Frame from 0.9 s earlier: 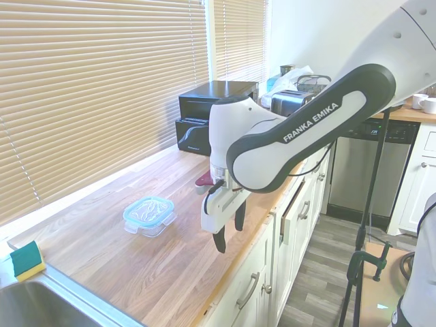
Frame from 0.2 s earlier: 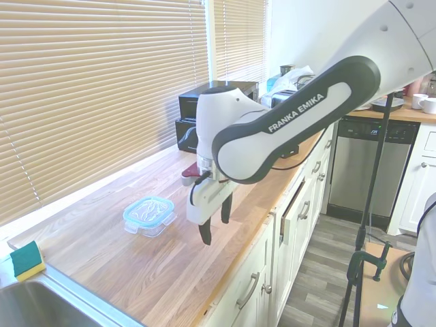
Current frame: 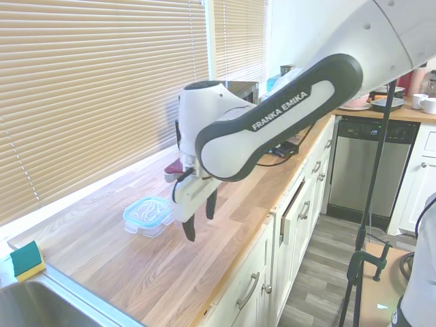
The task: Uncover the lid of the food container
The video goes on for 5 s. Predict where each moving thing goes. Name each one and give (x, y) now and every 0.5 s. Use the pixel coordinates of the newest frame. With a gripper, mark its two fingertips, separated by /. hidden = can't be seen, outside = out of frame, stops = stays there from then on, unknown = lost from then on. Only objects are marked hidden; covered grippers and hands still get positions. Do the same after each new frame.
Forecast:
robot gripper: (192, 240)/(210, 219) (150, 237)/(170, 210) (133, 241)/(149, 209) (134, 242)/(145, 208) (136, 243)/(140, 207) (138, 244)/(138, 206) (140, 243)/(141, 207) (141, 242)/(143, 208) (140, 232)/(143, 212) (141, 228)/(143, 217) (144, 232)/(146, 221)

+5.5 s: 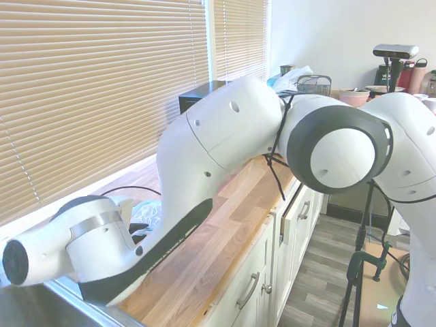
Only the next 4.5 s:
clear lid with blue rim: (149, 215) (154, 217) (150, 207) (155, 191) (166, 186) (179, 188) (190, 193) (194, 194) (192, 202) (191, 204)
robot gripper: (146, 235)/(149, 225) (141, 225)/(145, 217) (136, 210)/(141, 204) (147, 182)/(152, 178) (161, 171)/(166, 169) (184, 176)/(188, 175) (200, 183)/(205, 181) (205, 183)/(211, 180) (200, 182)/(211, 176) (187, 164)/(207, 156)

